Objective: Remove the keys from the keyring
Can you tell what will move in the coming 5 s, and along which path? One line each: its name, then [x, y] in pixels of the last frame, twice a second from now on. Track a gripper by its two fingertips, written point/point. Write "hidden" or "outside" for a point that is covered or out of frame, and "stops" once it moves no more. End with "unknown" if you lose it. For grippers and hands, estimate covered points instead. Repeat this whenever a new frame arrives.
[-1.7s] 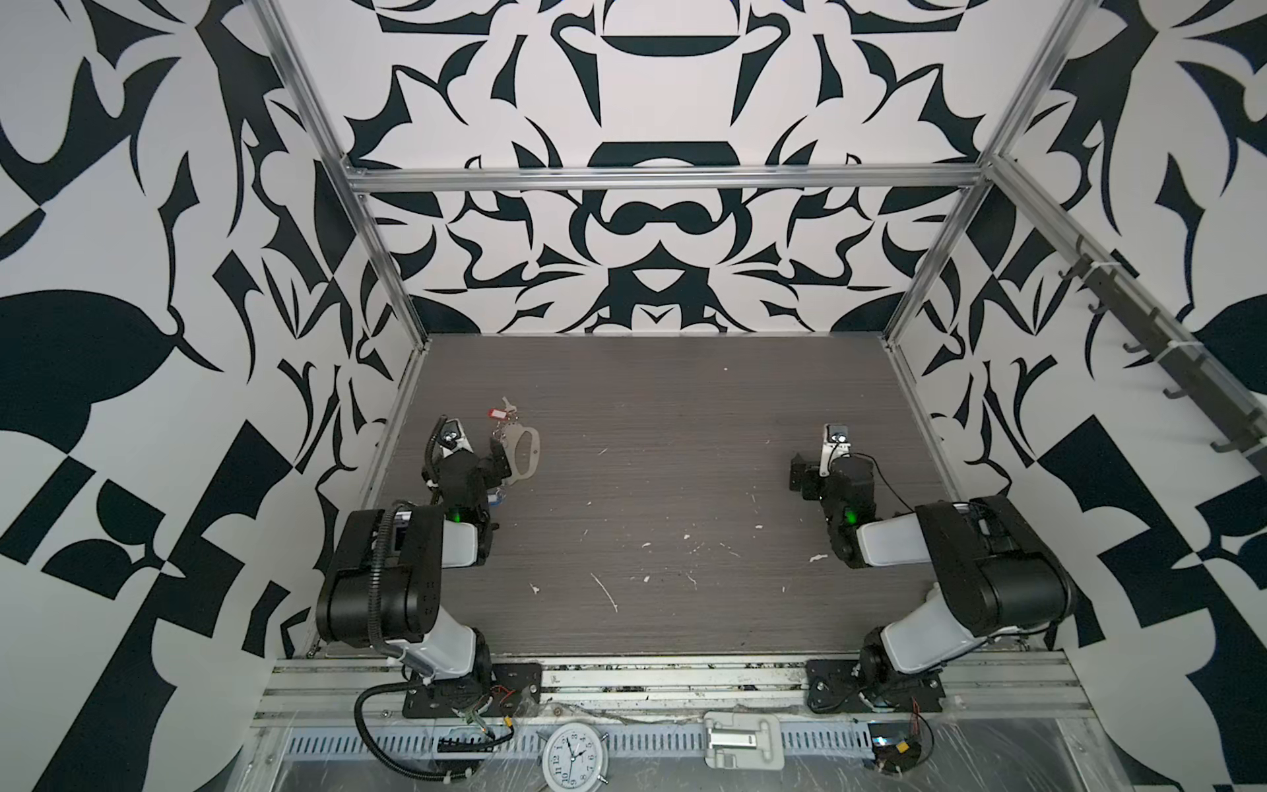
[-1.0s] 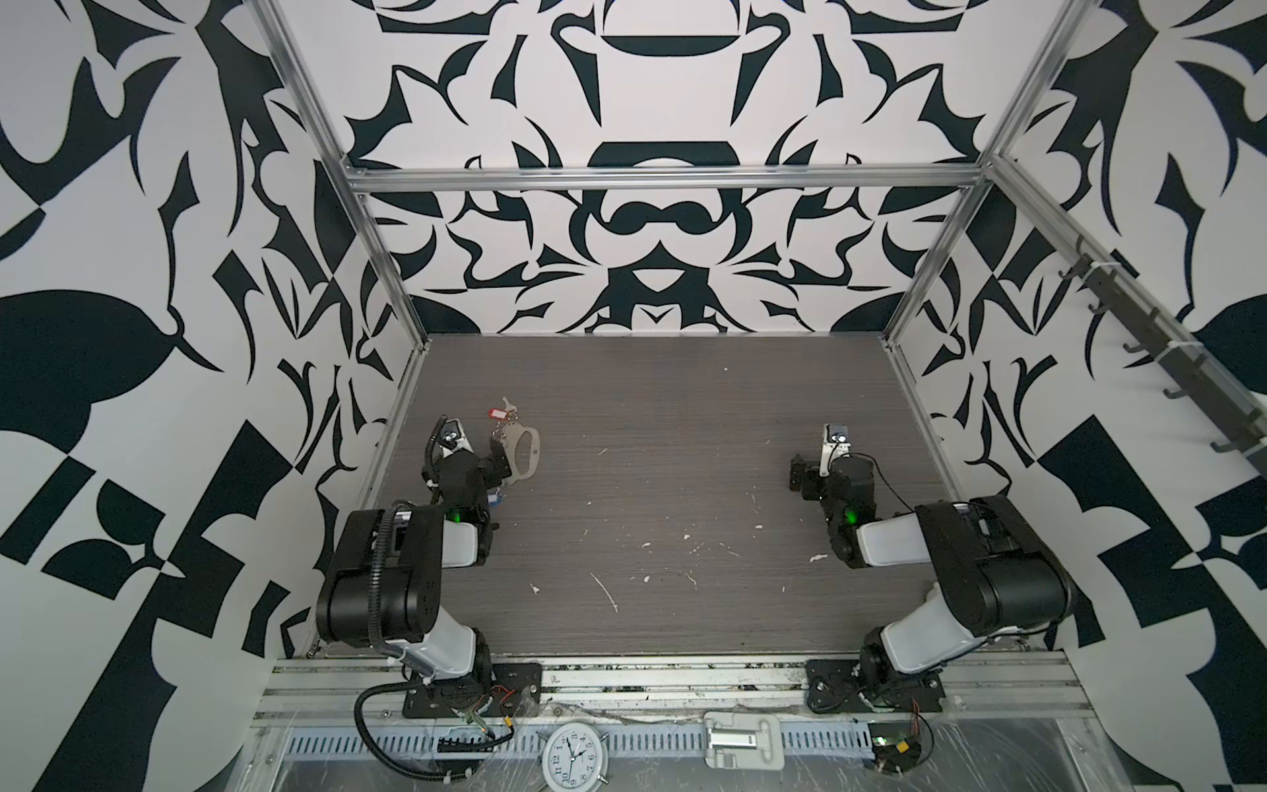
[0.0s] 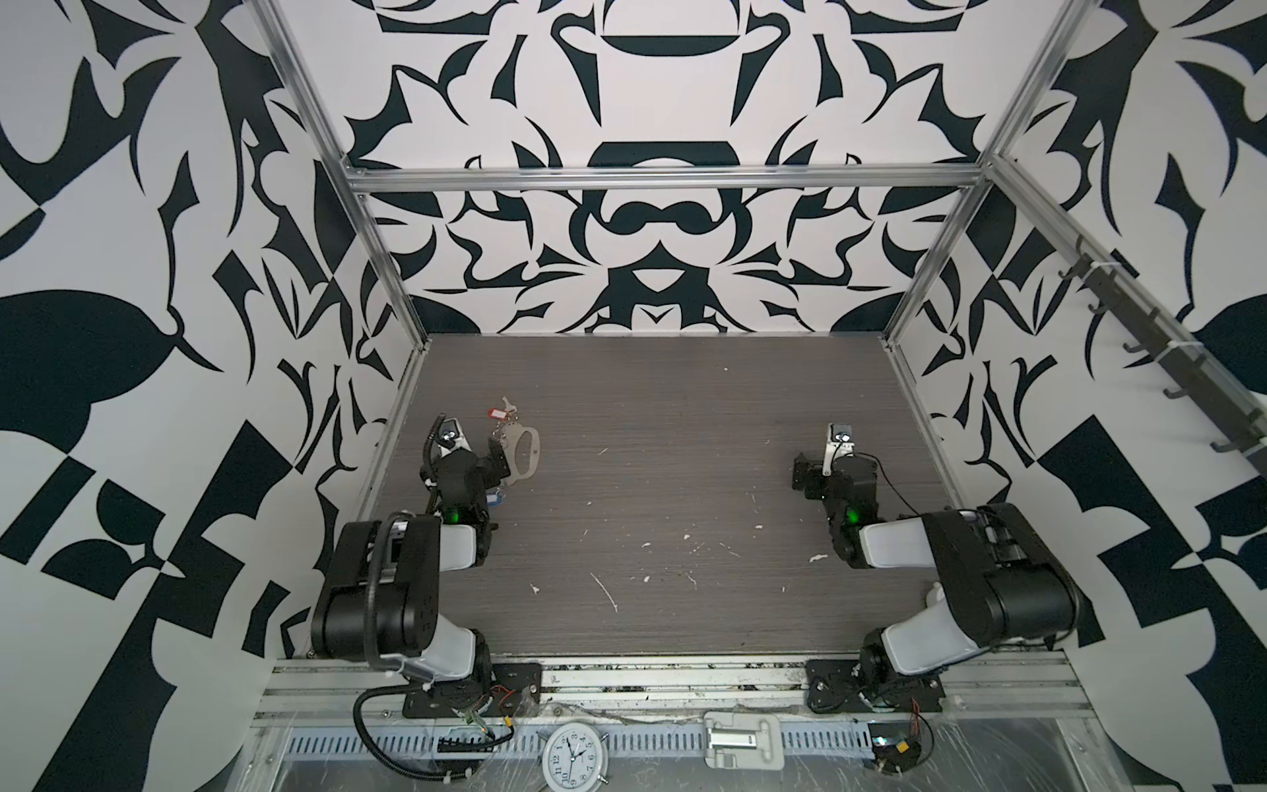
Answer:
large metal keyring with red and blue tagged keys: [513, 451] [513, 451] [513, 451] [513, 451] [513, 451] [513, 451] [523, 447] [574, 480] [604, 485] stops
robot's left gripper: [439, 457]/[487, 442] [412, 428]/[456, 397] [427, 436]/[453, 396] [474, 450]/[496, 425] [485, 471]/[500, 454] [494, 490]/[507, 476] [524, 485]/[526, 482] [623, 490]/[624, 488] [618, 466]/[641, 452] [555, 461]/[594, 444] [544, 468]/[584, 452]
robot's right gripper: [803, 455]/[853, 457] [807, 414]/[858, 424] [792, 422]/[828, 448] [724, 444]/[759, 451] [719, 452]/[750, 456] [716, 453]/[746, 458] [717, 451]/[748, 456] [717, 444]/[748, 449] [696, 462]/[728, 463] [629, 515]/[665, 499] [614, 503]/[654, 486]

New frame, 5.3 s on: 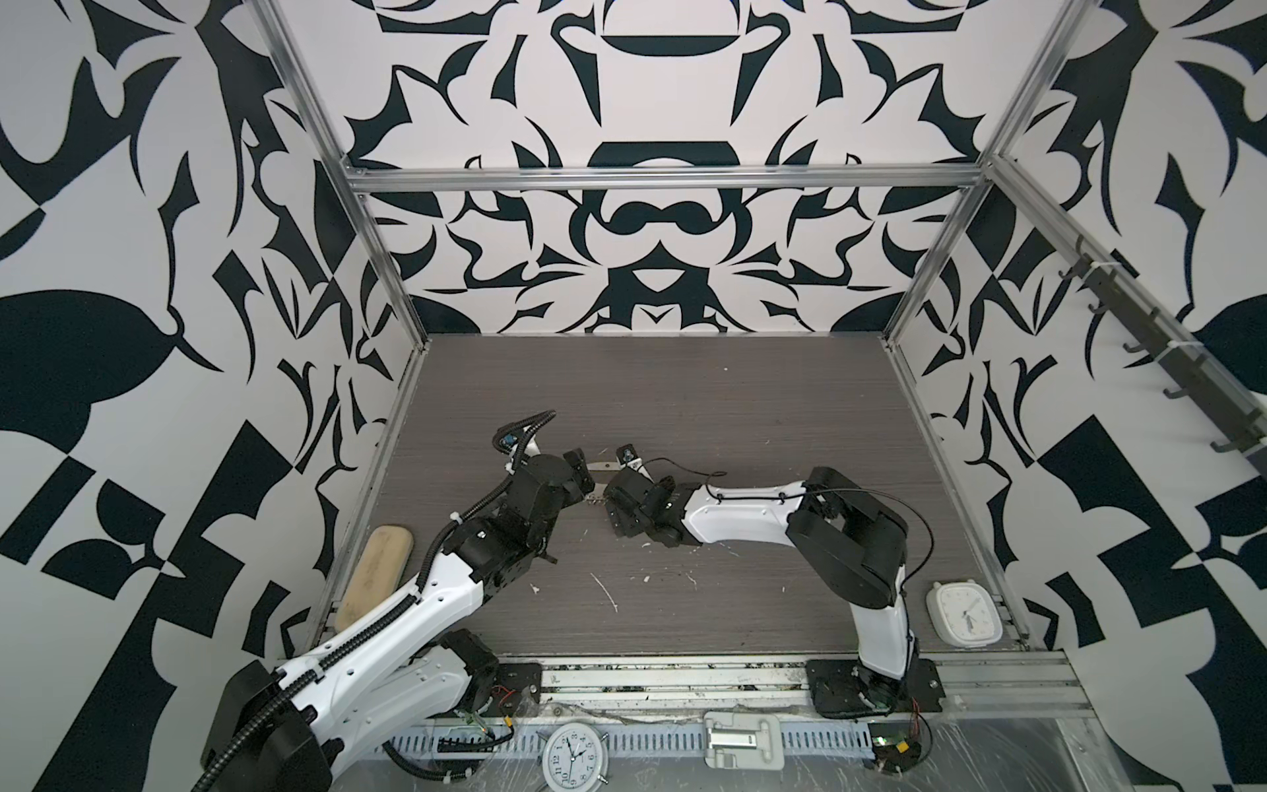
large metal keyring with red and blue tagged keys: [606, 483] [607, 483] [614, 483] [628, 483] [628, 483] [628, 483] [628, 483] [628, 483] [641, 477] [679, 483] [669, 498]
robot's left gripper: [539, 469]/[579, 452] [543, 468]/[586, 453] [591, 454]/[625, 453] [646, 489]/[665, 497] [641, 494]/[654, 501] [639, 489]/[651, 496] [640, 487]/[650, 493] [646, 489]/[647, 489] [652, 470]/[653, 470] [665, 450]/[666, 450] [664, 462]/[664, 463]
robot's right gripper: [618, 508]/[657, 491] [641, 508]/[680, 492] [690, 486]/[728, 482] [708, 482]/[744, 482] [711, 477]/[747, 478] [713, 476]/[748, 478] [713, 476]/[749, 478] [714, 476]/[750, 478] [724, 462]/[761, 463] [712, 455]/[740, 446] [693, 454]/[707, 437]

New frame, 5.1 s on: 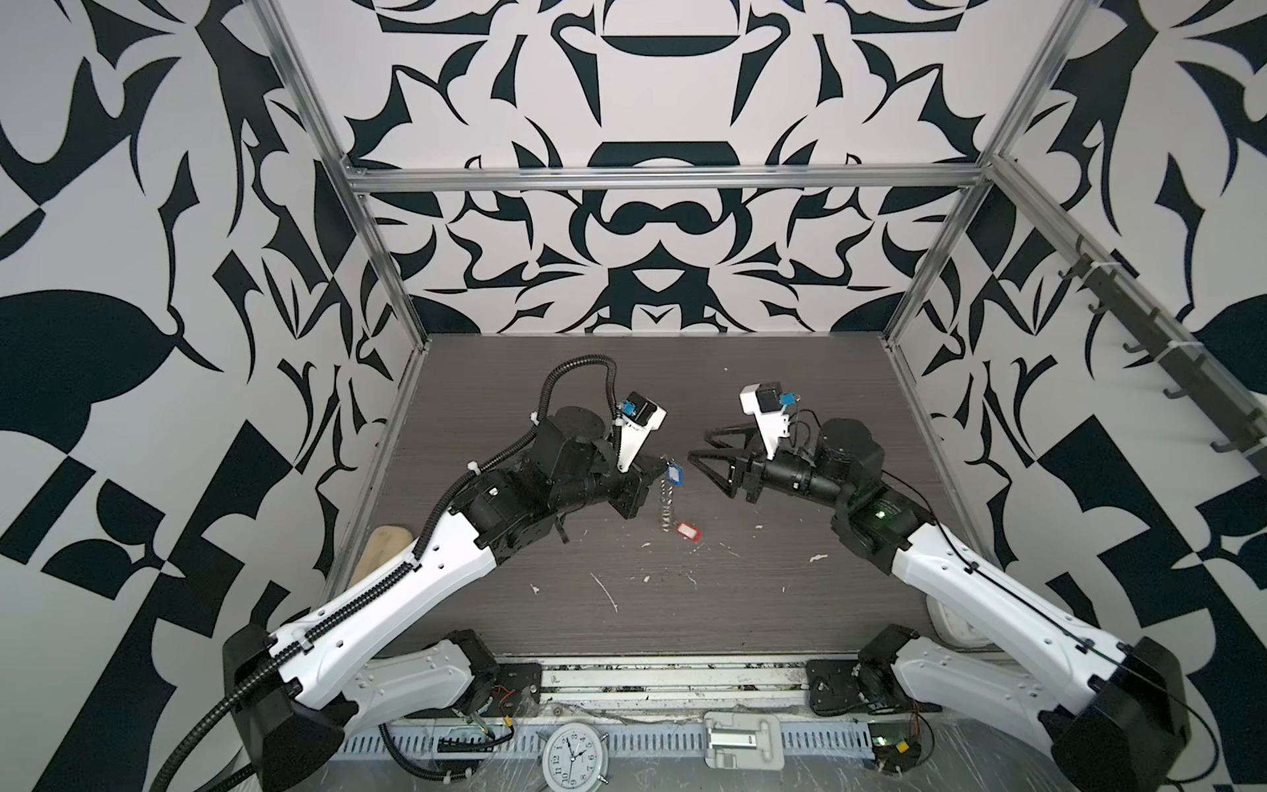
large metal keyring with red and blue tagged keys: [667, 501] [651, 493] [653, 500] [660, 509] [662, 525] [666, 527] [668, 527] [654, 534] [617, 553] [608, 546] [608, 546]
robot's left gripper: [665, 463]/[665, 463] [663, 460]/[664, 460] [663, 460]/[663, 460] [662, 467]/[662, 467] [670, 483]/[670, 483] [672, 485]/[672, 485] [672, 486]/[672, 486] [671, 480]/[674, 485] [665, 465]/[674, 479] [619, 432]/[664, 469] [571, 429]/[627, 439]
robot's right gripper: [690, 455]/[704, 436] [674, 479]/[684, 454] [676, 476]/[684, 457] [688, 465]/[705, 439] [681, 485]/[684, 463] [678, 484]/[678, 475] [677, 481]/[677, 481] [677, 481]/[677, 481] [679, 478]/[681, 471] [675, 476]/[685, 456] [656, 495]/[672, 479]

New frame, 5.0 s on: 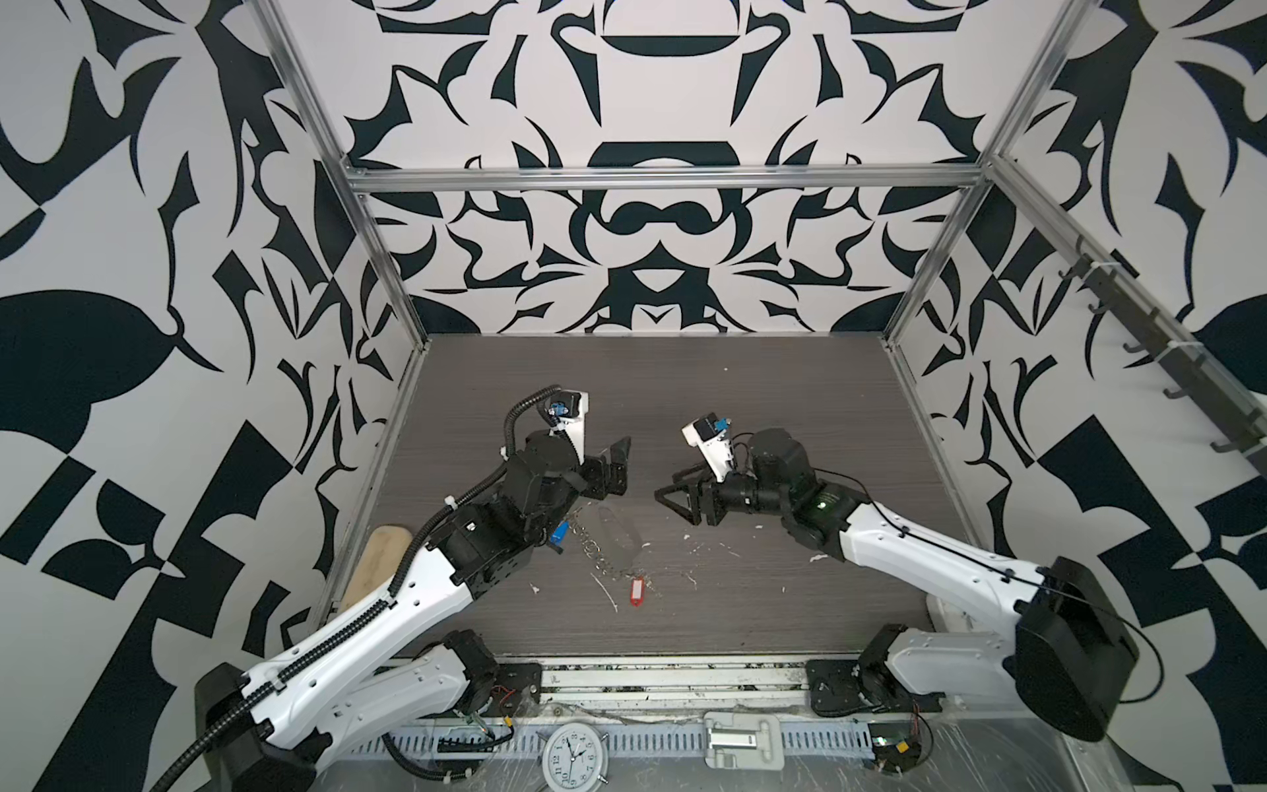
robot's left gripper: [571, 429]/[627, 439] [564, 452]/[613, 454] [613, 523]/[647, 533] [586, 532]/[631, 540] [559, 514]/[614, 519] [565, 510]/[619, 516] [603, 527]/[648, 544] [630, 564]/[654, 577] [629, 554]/[650, 566] stops
robot's right gripper: [656, 495]/[672, 479] [641, 528]/[659, 510] [671, 537]/[691, 521] [652, 583]/[676, 555] [631, 598]/[660, 553] [648, 573]/[675, 537] [676, 532]/[709, 507] [683, 523]/[715, 504] [695, 507]/[725, 492] stops

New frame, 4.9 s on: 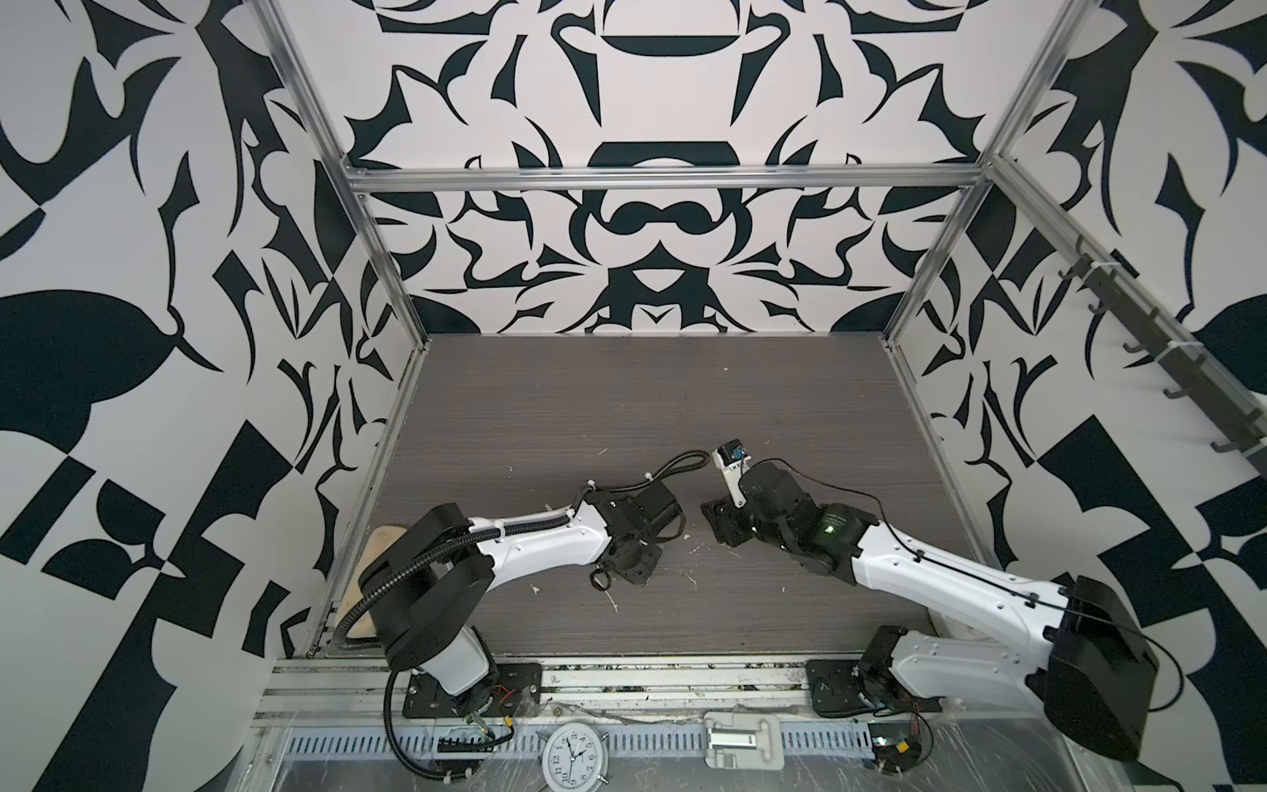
large metal keyring with red and blue tagged keys: hidden hidden hidden [641, 533] [656, 517] [665, 537] [665, 539] [673, 527] [681, 543] [680, 539] [667, 531]
robot's left gripper: [629, 558]/[641, 566] [632, 561]/[642, 568] [639, 562]/[639, 562] [658, 522]/[658, 522] [664, 477]/[664, 478] [674, 488]/[674, 488] [678, 497]/[678, 497] stops
robot's right gripper: [703, 507]/[733, 493] [706, 508]/[735, 494] [708, 508]/[737, 495] [703, 502]/[747, 482] [703, 492]/[740, 469] [694, 503]/[717, 474] [691, 484]/[715, 454] [696, 471]/[701, 443] [686, 488]/[682, 470] [677, 503]/[673, 491] [674, 499]/[674, 499]

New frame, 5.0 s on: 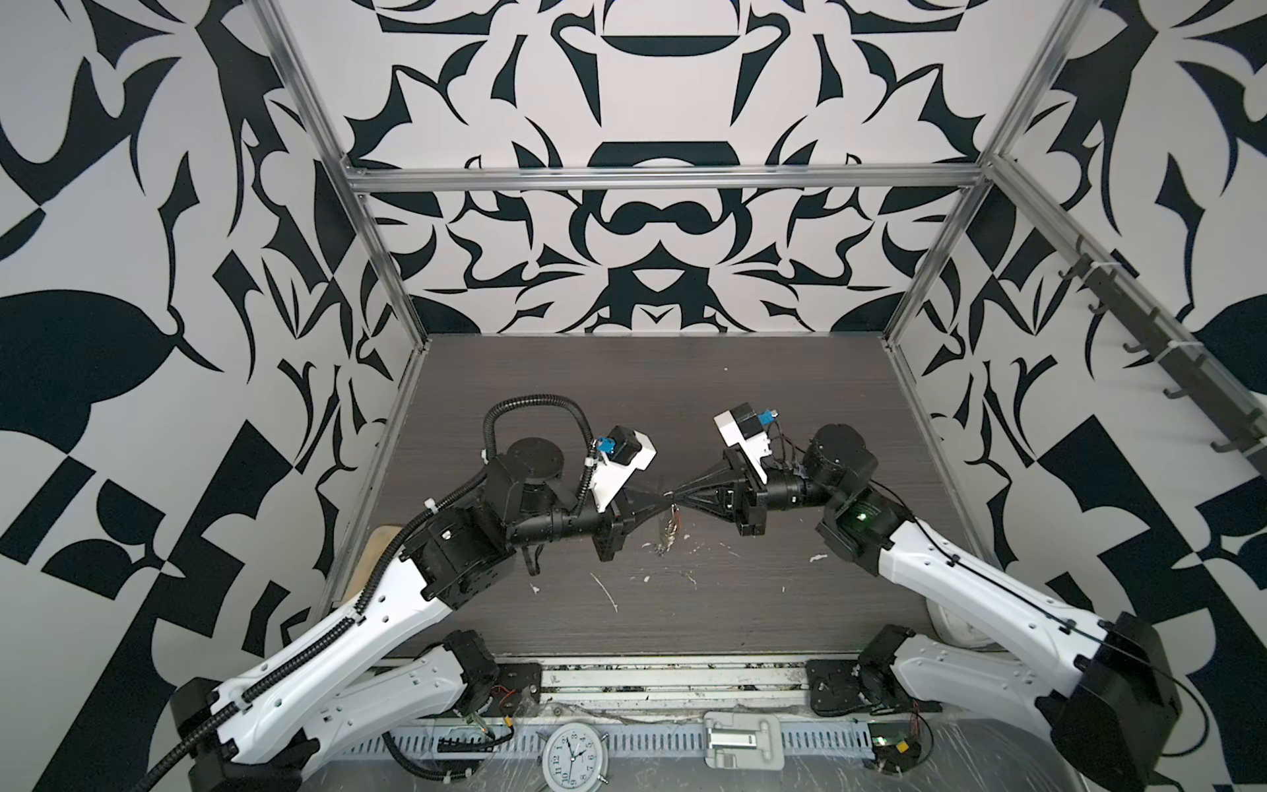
robot's left gripper: [671, 501]/[671, 501] [671, 502]/[673, 507] [670, 507]/[673, 513] [666, 508]/[666, 509] [667, 487]/[667, 487] [672, 487]/[673, 487] [672, 487]/[672, 487] [656, 474]/[669, 499] [667, 495]/[674, 512] [667, 503]/[672, 516] [672, 506]/[675, 513]
robot's right gripper: [674, 499]/[674, 499] [677, 503]/[677, 503] [677, 509]/[677, 509] [672, 510]/[672, 496] [686, 489]/[691, 461] [675, 493]/[675, 476] [676, 489]/[676, 489] [679, 496]/[679, 496] stops

